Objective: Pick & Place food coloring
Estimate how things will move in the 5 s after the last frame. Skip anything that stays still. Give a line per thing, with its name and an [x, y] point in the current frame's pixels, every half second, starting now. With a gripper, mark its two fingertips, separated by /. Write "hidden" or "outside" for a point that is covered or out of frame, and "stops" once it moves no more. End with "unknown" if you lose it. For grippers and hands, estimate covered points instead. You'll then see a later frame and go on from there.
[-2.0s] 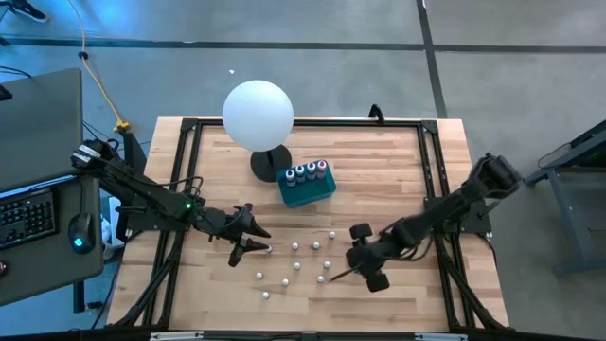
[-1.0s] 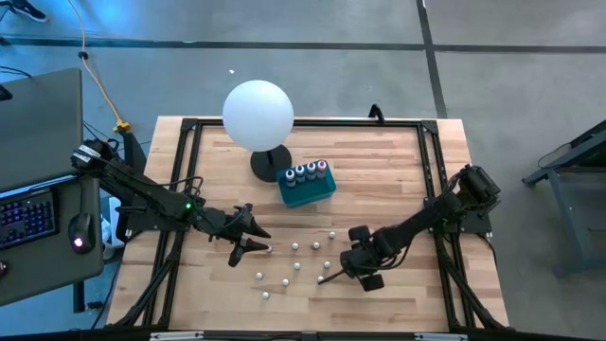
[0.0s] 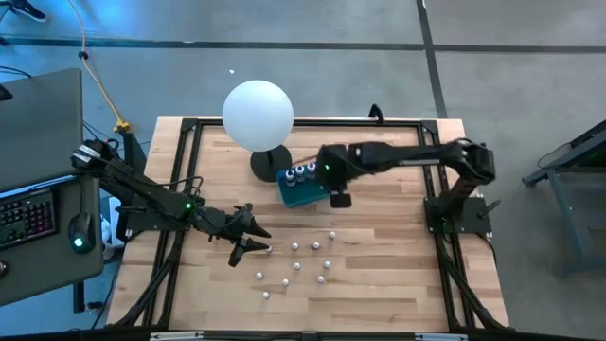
robot's right gripper: [325, 186]/[325, 182] [324, 185]/[324, 181] [322, 185]/[323, 179] [324, 192]/[324, 186] [333, 243]/[329, 232] [335, 242]/[332, 229] [332, 243]/[329, 233] [333, 238]/[332, 234] [320, 199]/[319, 195] [325, 189]/[325, 185] [325, 190]/[325, 182]

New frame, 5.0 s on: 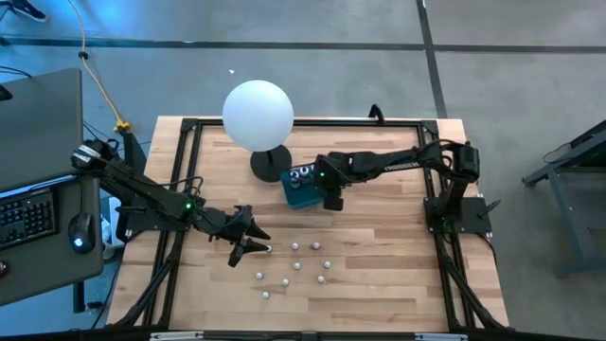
robot's left gripper: [270, 239]/[269, 249] [270, 239]/[269, 249] [273, 238]/[272, 248] [269, 244]/[268, 254] [271, 240]/[271, 250] [270, 241]/[271, 251] [268, 244]/[269, 253] [269, 244]/[270, 253] [279, 245]/[280, 249] [297, 200]/[298, 204] [294, 193]/[295, 198]
robot's right gripper: [325, 190]/[325, 182] [323, 207]/[323, 199] [345, 247]/[344, 241] [340, 256]/[340, 253] [345, 254]/[345, 251] [350, 257]/[350, 254] stops

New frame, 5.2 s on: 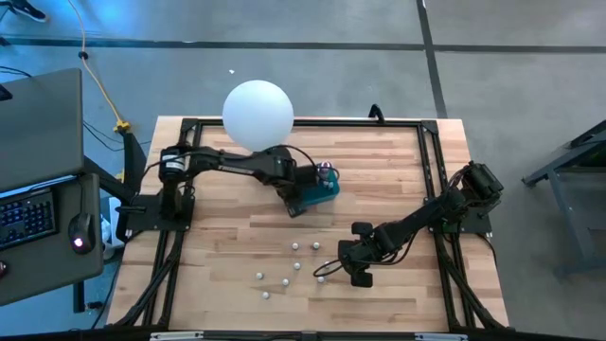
robot's left gripper: [292, 195]/[294, 199] [291, 197]/[293, 203] [291, 193]/[294, 201] [276, 221]/[277, 230] [259, 291]/[258, 302] [258, 268]/[257, 277] [261, 271]/[260, 280] [261, 273]/[261, 277] [289, 234]/[288, 239] [301, 197]/[302, 201] [305, 197]/[307, 203]
robot's right gripper: [351, 260]/[351, 257] [350, 260]/[350, 257] [350, 260]/[350, 258] [353, 266]/[353, 264] [351, 271]/[351, 269] [345, 275]/[345, 273] [345, 274]/[345, 273] [346, 275]/[346, 273] [356, 279]/[356, 277] [368, 275]/[367, 273] [368, 276]/[368, 275]

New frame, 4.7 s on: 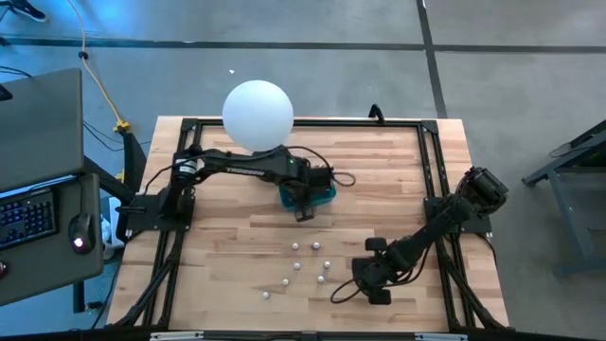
robot's left gripper: [304, 197]/[305, 201] [306, 197]/[308, 204] [302, 203]/[304, 211] [278, 266]/[277, 277] [261, 291]/[262, 301] [265, 291]/[266, 301] [264, 288]/[264, 297] [266, 288]/[267, 298] [267, 292]/[267, 296] [278, 255]/[278, 260] [304, 198]/[305, 202]
robot's right gripper: [368, 276]/[368, 274] [368, 277]/[368, 275] [363, 271]/[363, 269] [352, 273]/[351, 270] [352, 278]/[351, 274] stops

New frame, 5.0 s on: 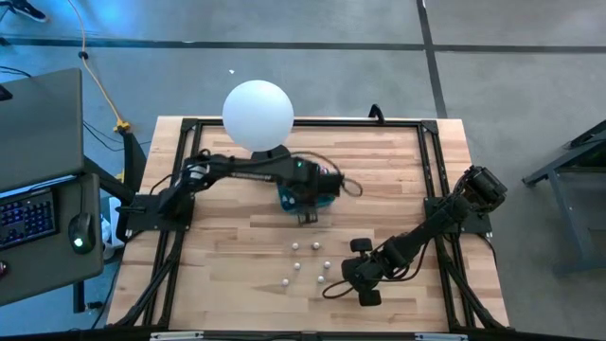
robot's left gripper: [304, 198]/[305, 202] [304, 191]/[305, 195] [304, 194]/[305, 198] [307, 194]/[309, 201] [303, 197]/[304, 204] [283, 229]/[283, 238] [259, 252]/[257, 261] [251, 244]/[250, 252] [256, 237]/[257, 244] [261, 236]/[263, 243] [264, 239]/[265, 246]
robot's right gripper: [352, 279]/[351, 276] [352, 279]/[352, 276] [352, 279]/[352, 276] [352, 280]/[352, 276] [343, 271]/[343, 268] [329, 272]/[328, 262] [321, 266]/[322, 257] [321, 262]/[322, 253] [323, 257]/[323, 253] [312, 202]/[313, 197] [321, 198]/[322, 193]

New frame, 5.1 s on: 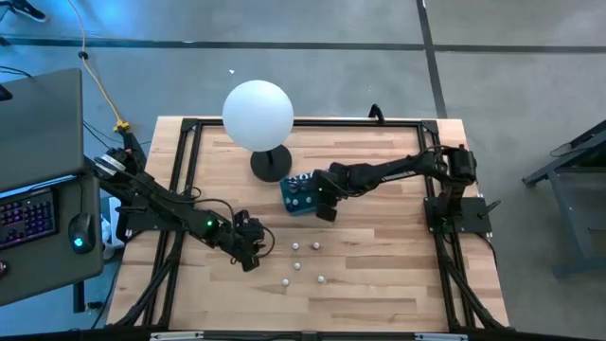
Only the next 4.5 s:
small white-capped food coloring bottle: [316, 245] [316, 245] [316, 245] hidden hidden hidden hidden hidden hidden [318, 203]
robot's right gripper: [322, 197]/[323, 193] [322, 199]/[323, 193] [320, 205]/[322, 196] [314, 254]/[313, 243] [316, 250]/[315, 240] [318, 245]/[318, 241] [320, 200]/[321, 196] [324, 199]/[325, 194] [320, 207]/[321, 198] [322, 276]/[319, 266]

